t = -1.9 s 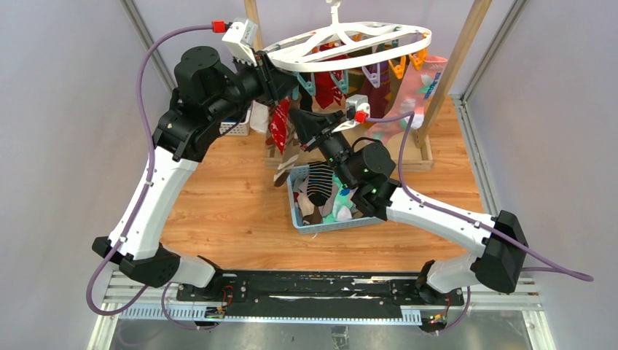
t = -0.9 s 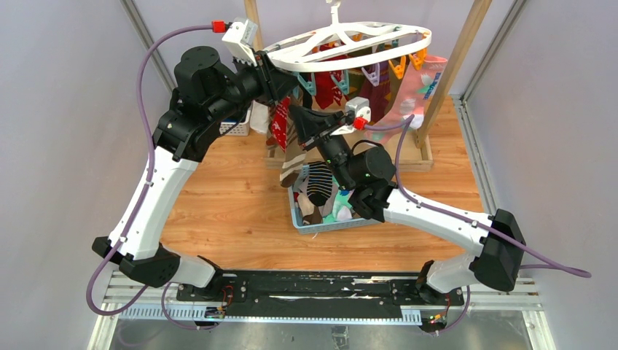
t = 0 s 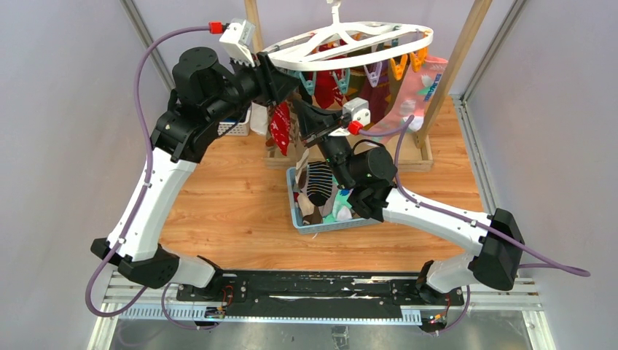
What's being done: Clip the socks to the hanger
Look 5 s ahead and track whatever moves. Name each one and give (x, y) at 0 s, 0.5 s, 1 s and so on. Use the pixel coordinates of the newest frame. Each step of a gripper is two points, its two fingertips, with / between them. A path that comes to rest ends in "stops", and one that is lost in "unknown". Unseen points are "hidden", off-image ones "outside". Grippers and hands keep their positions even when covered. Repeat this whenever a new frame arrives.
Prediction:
brown striped sock: (301, 140) (301, 137) (328, 124) (319, 130) (331, 124) (331, 126) (325, 129) (323, 131) (327, 130) (316, 133) (313, 133)
robot's left gripper: (287, 77)/(298, 79) (281, 84)/(294, 86) (281, 91)/(290, 93) (287, 114)/(295, 117) (278, 109)/(282, 111) (276, 106)/(281, 108) (279, 117)/(298, 129) (282, 119)/(301, 131) (282, 119)/(301, 131) (281, 119)/(300, 130) (278, 108)/(297, 120)
robot's right gripper: (294, 99)/(295, 99) (289, 106)/(293, 103) (305, 136)/(317, 128) (344, 152)/(357, 147) (352, 150)/(364, 147) (345, 127)/(355, 122) (349, 109)/(353, 98) (337, 108)/(340, 95) (339, 105)/(342, 92) (336, 97)/(337, 92) (324, 97)/(325, 94)

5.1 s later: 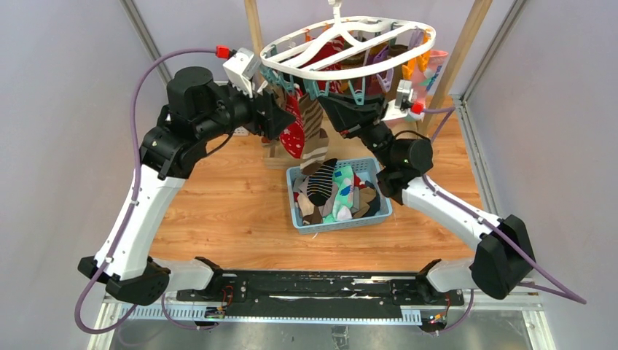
brown striped sock: (313, 132) (304, 126) (298, 125) (300, 127) (303, 127) (297, 126) (301, 127) (300, 125) (300, 125) (313, 130) (308, 127)
robot's left gripper: (275, 104)/(296, 116) (268, 76)/(289, 86) (285, 74)/(304, 80) (295, 74)/(310, 77) (293, 74)/(309, 78) (289, 72)/(304, 76) (299, 76)/(313, 79) (305, 75)/(308, 76) (308, 75)/(310, 76) (328, 86)/(330, 86) (320, 92)/(322, 92)
robot's right gripper: (319, 96)/(321, 93) (300, 86)/(304, 83) (294, 81)/(298, 79) (295, 82)/(298, 79) (296, 82)/(299, 80) (296, 83)/(299, 80) (296, 83)/(300, 81) (294, 87)/(302, 82) (317, 151)/(333, 137) (331, 175)/(347, 162) (318, 193)/(331, 181)

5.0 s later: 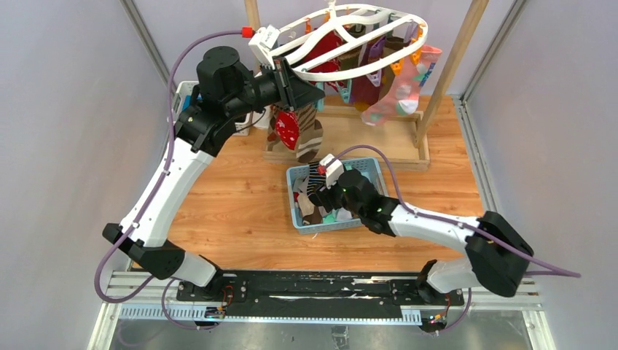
mint green patterned sock: (342, 193) (342, 193) (342, 191) (342, 191) (342, 182) (341, 170) (341, 161) (330, 162) (320, 162) (318, 156) (319, 148)
robot's right gripper: (318, 193)/(332, 181) (336, 175)/(350, 170) (348, 169)/(358, 168) (346, 167)/(347, 167) (354, 153)/(355, 153) (349, 145)/(350, 145) (345, 131)/(345, 131) (325, 130)/(325, 129) (320, 123)/(321, 122) (320, 116)/(320, 115) (323, 109)/(324, 108)

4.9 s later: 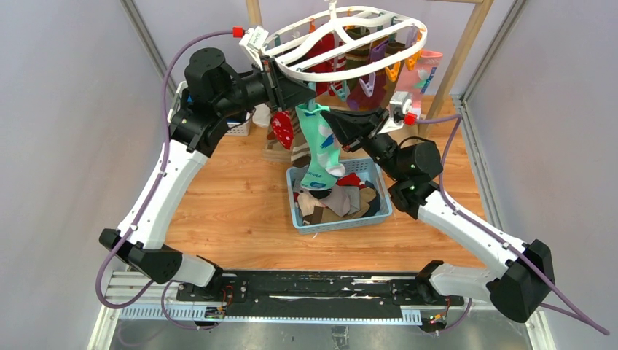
brown striped sock: (303, 130) (303, 130) (303, 130) (303, 130) (303, 130) (303, 130) (308, 130) (314, 130) stops
mint green patterned sock: (320, 148) (317, 150) (315, 150) (314, 147) (315, 144) (319, 141) (324, 139) (330, 137) stops
robot's left gripper: (313, 92)/(315, 92) (313, 92)/(315, 92) (313, 92)/(314, 92) (313, 92)/(314, 92) (313, 92)/(314, 92) (313, 92)/(314, 92) (305, 96)/(316, 100) (286, 104)/(306, 113) (225, 137)/(251, 141) (219, 166)/(244, 168) (220, 166)/(244, 167)
robot's right gripper: (324, 109)/(324, 108) (323, 110)/(323, 110) (319, 110)/(319, 110) (321, 107)/(321, 107) (323, 103)/(323, 102) (326, 99)/(327, 99) (327, 98)/(327, 97) (330, 115)/(343, 103) (362, 138)/(385, 136) (414, 164)/(438, 176) (439, 173)/(460, 188)

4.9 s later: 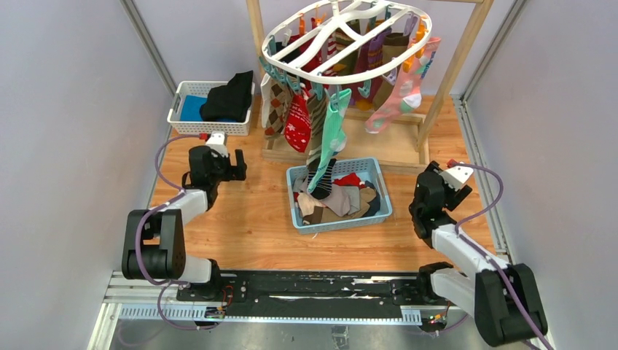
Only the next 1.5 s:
robot's right gripper: (438, 173)/(459, 188) (434, 174)/(456, 185) (413, 176)/(439, 179) (413, 176)/(439, 179)

